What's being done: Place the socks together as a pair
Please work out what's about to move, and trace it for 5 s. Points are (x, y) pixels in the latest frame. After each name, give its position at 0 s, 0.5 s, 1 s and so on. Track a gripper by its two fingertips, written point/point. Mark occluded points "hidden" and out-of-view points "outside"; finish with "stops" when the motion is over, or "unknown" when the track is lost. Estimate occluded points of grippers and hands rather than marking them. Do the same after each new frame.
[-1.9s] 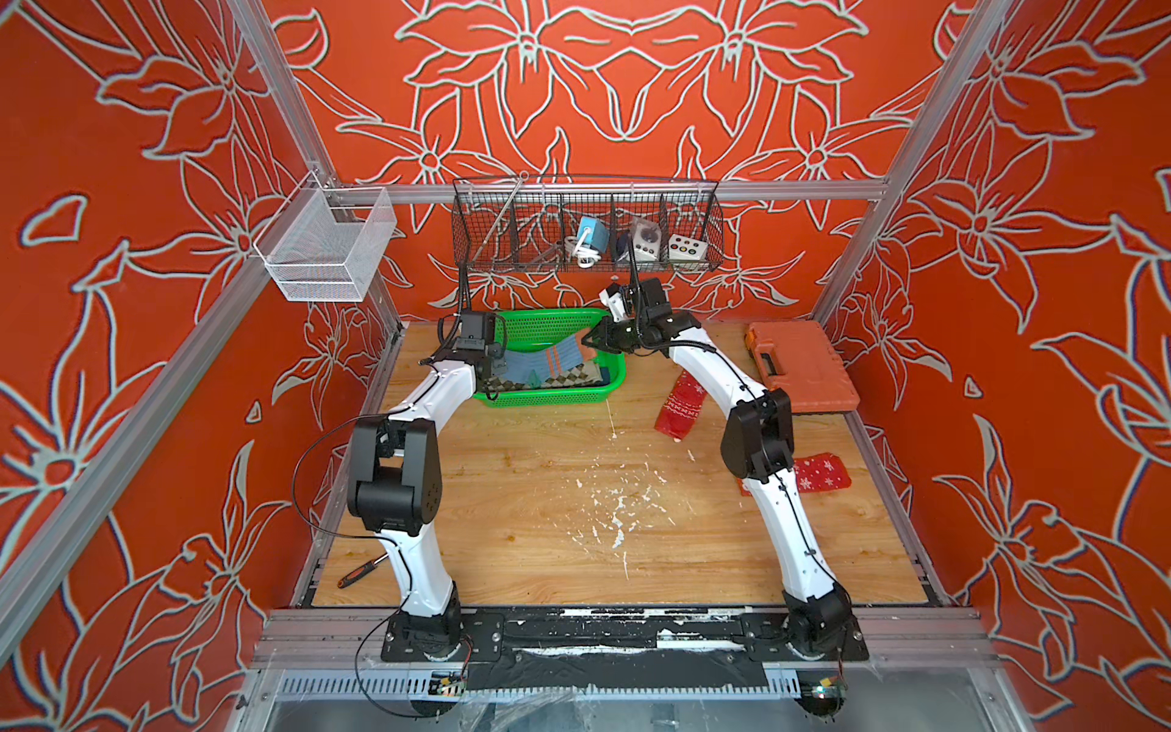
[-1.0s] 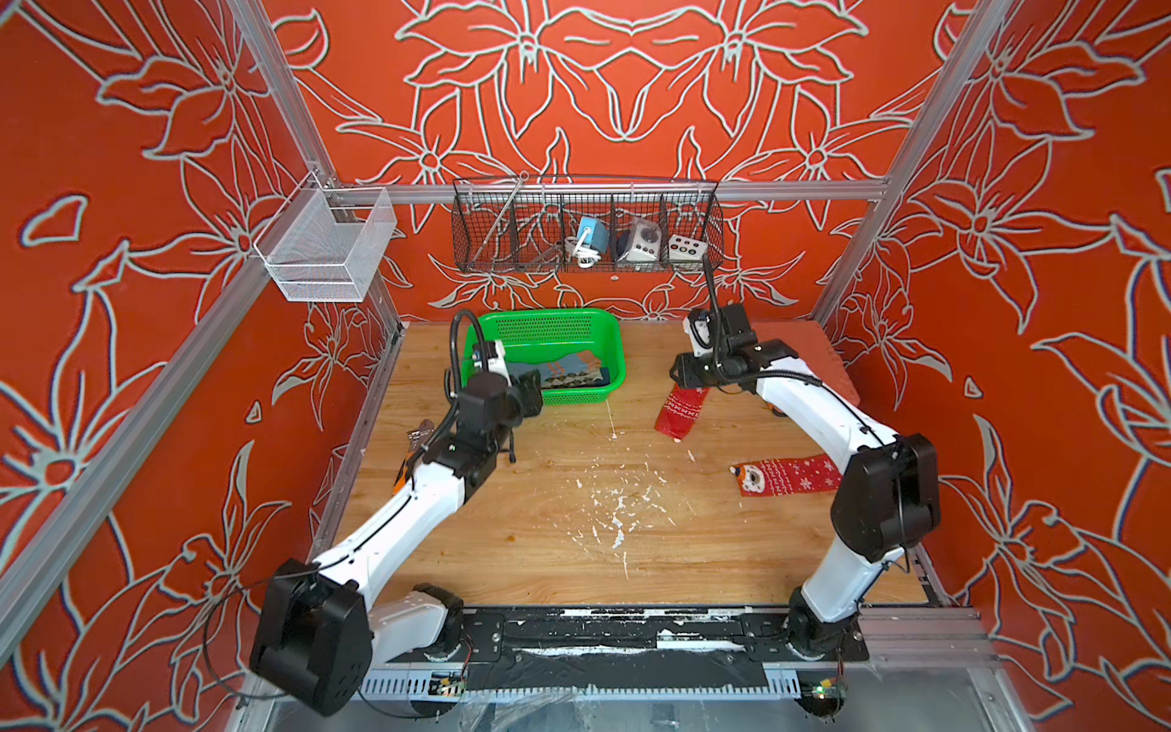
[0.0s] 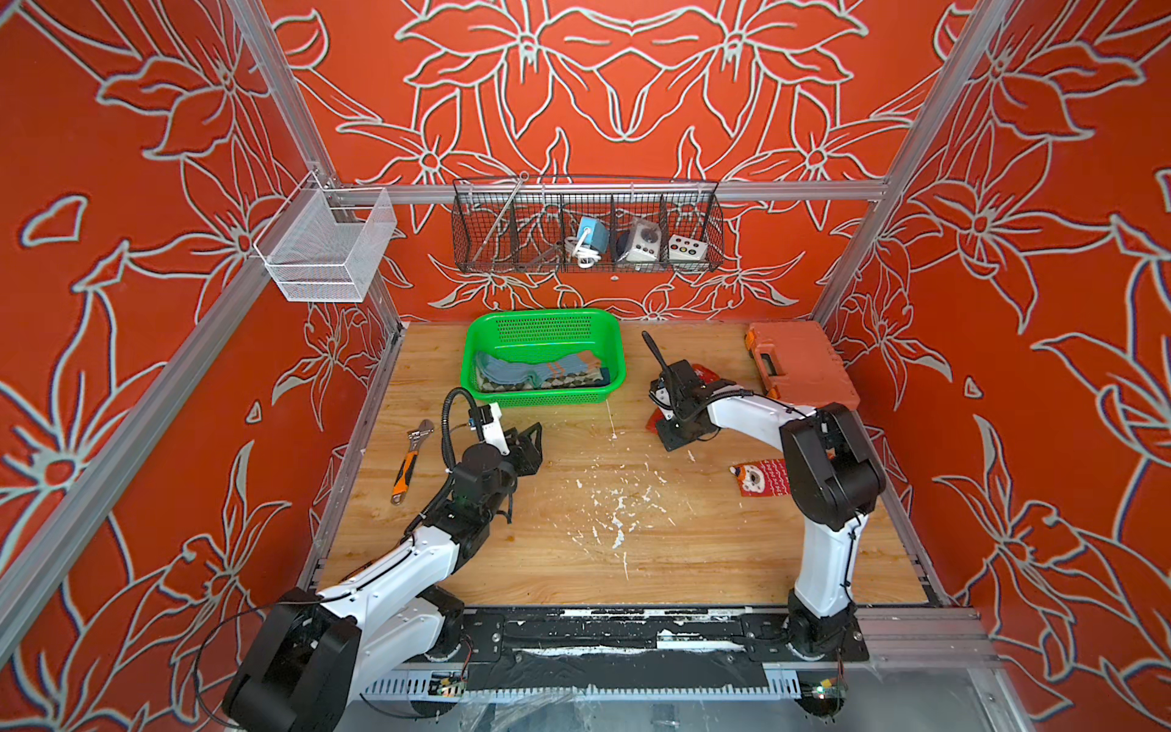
red Christmas sock: (679, 401) (626, 419) (642, 445) stops
red Christmas sock: (792, 476) (792, 476) (792, 476) (792, 476) (777, 480) (743, 488) (737, 490) (737, 490) (708, 482) (665, 470) (636, 505)
right gripper: (664, 441)/(659, 434) (620, 430)/(617, 425) (682, 447)/(679, 441) (723, 455)/(713, 441) (723, 477)/(713, 466) (683, 496)/(678, 491) (688, 490)/(677, 478) (681, 509)/(670, 493) (662, 492)/(653, 479) (635, 465)/(629, 457) (653, 517)/(642, 501)

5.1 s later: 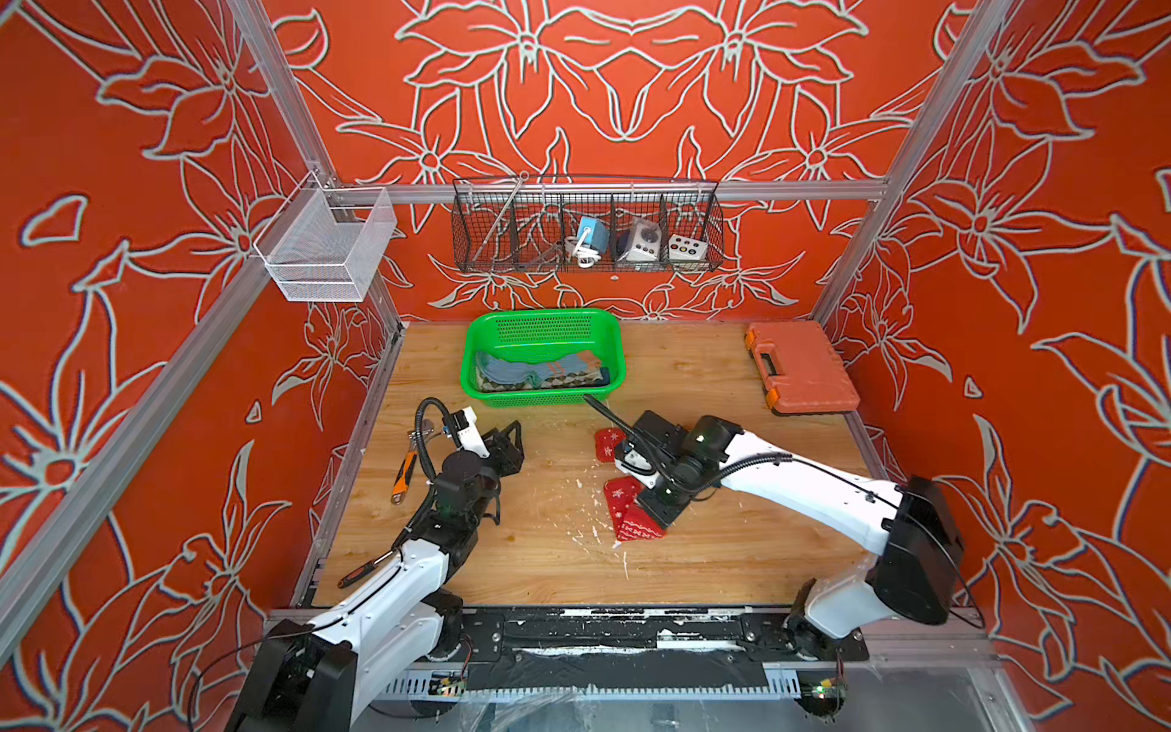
red Christmas sock: (633, 511) (653, 503) (653, 503) (653, 503) (654, 493) (651, 469) (642, 481) (631, 488) stops
left gripper: (496, 430)/(518, 421) (523, 430)/(545, 423) (563, 448)/(575, 447) (603, 467)/(604, 471) (634, 470)/(629, 478) (638, 454)/(634, 462) (607, 460)/(605, 472) (594, 454)/(588, 471) (585, 450)/(578, 469) stops
right gripper: (657, 525)/(644, 509) (706, 496)/(693, 478) (703, 496)/(690, 478) (699, 496)/(686, 479) (703, 492)/(690, 474) (711, 482)/(697, 464) (704, 479)/(692, 463) (704, 468)/(693, 455) (702, 460)/(692, 450) (695, 459)/(688, 450) (688, 457)/(683, 450)

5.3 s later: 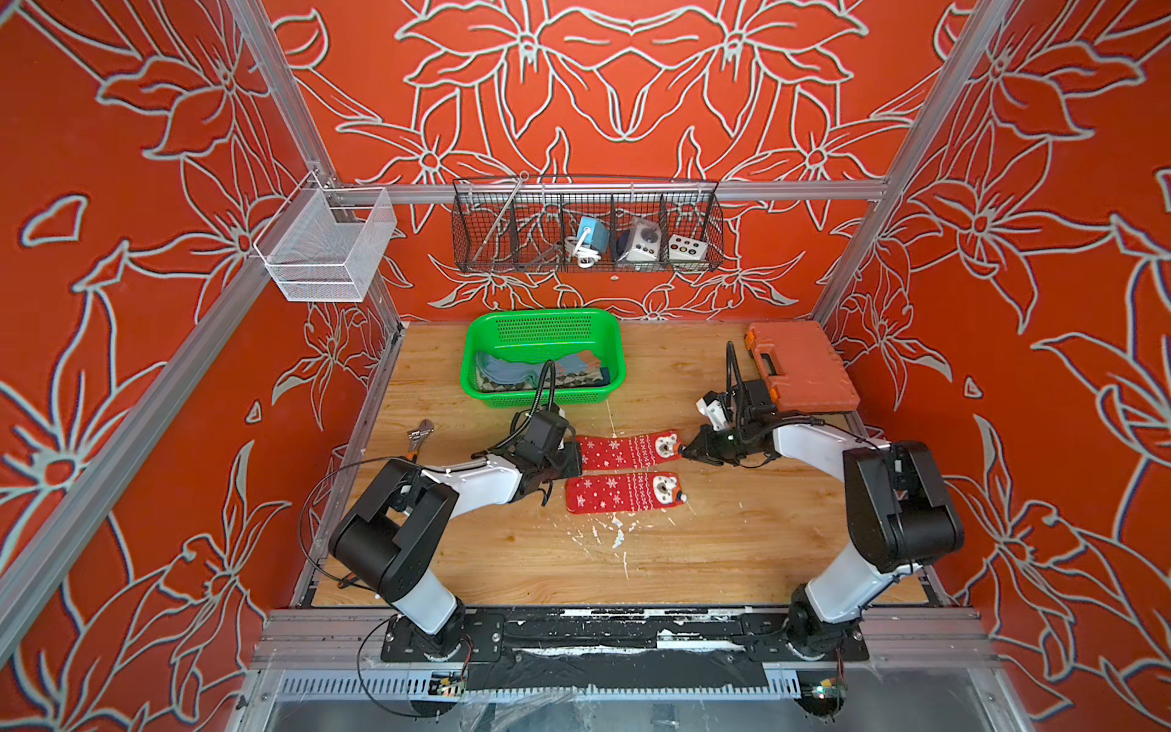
red Christmas sock: (628, 450) (625, 463) (623, 477) (622, 479) (622, 478) (624, 464) (624, 480) (625, 487) (625, 477) (624, 447) (622, 417)
red Christmas sock: (624, 492) (624, 492) (624, 492) (624, 492) (624, 492) (624, 492) (624, 492) (624, 492) (624, 480) (623, 450) (622, 419)
left gripper: (580, 452)/(580, 459) (576, 463)/(575, 470) (572, 474)/(570, 481) (571, 475)/(569, 482) (571, 474)/(569, 481) (574, 459)/(572, 467) (572, 476)/(570, 483) (577, 488)/(575, 495) (581, 481)/(579, 488) (580, 452)/(578, 459) (578, 423)/(576, 430)
right gripper: (684, 456)/(681, 450) (683, 470)/(681, 464) (683, 484)/(681, 478) (683, 485)/(681, 479) (684, 482)/(682, 476) (684, 471)/(682, 466) (686, 485)/(684, 479) (686, 492)/(684, 485) (684, 482)/(682, 475) (679, 452)/(677, 446) (673, 423)/(671, 417)

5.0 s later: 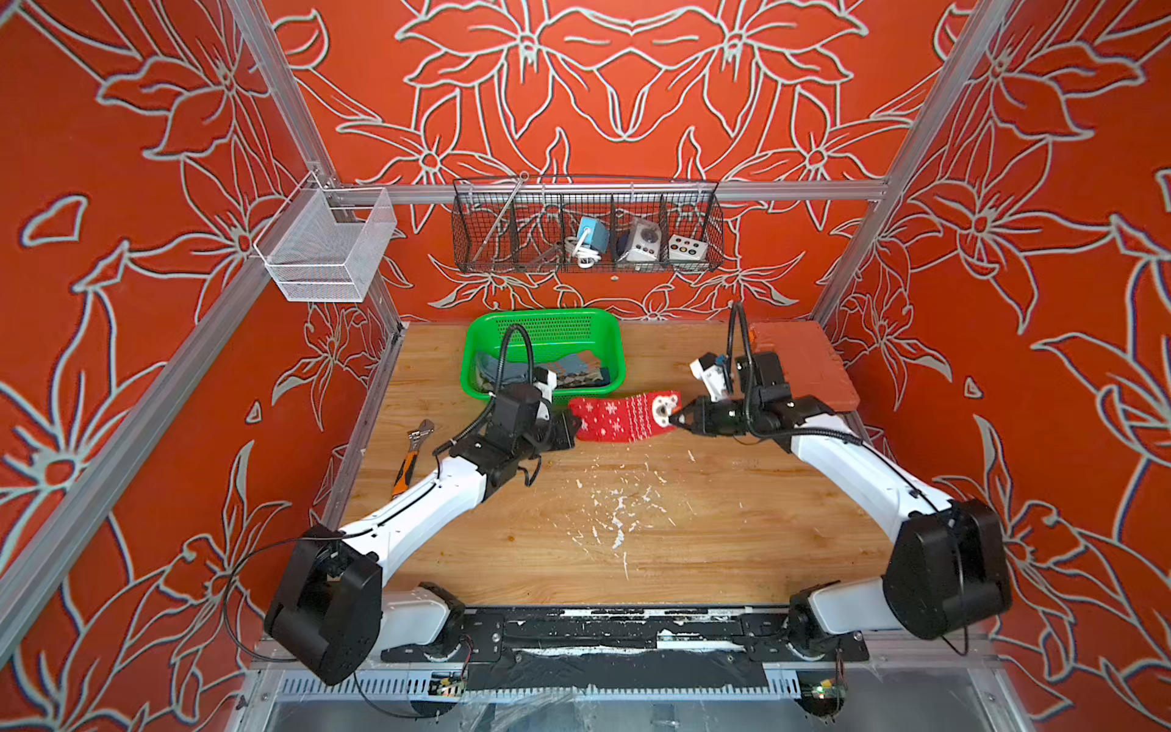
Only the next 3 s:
red Christmas sock: (622, 417) (580, 373) (558, 361) (549, 371) stops
red Christmas sock: (622, 419) (580, 376) (558, 364) (549, 373) stops
left gripper: (578, 423)/(576, 430) (542, 377)/(541, 384) (506, 372)/(512, 376) (471, 393)/(487, 394) (449, 425)/(478, 422) (452, 432)/(489, 425) (469, 434)/(503, 431)
right gripper: (673, 423)/(671, 417) (622, 376)/(621, 370) (624, 363)/(619, 353) (662, 374)/(649, 355) (715, 426)/(704, 399) (752, 463)/(750, 432) (749, 462)/(749, 431)

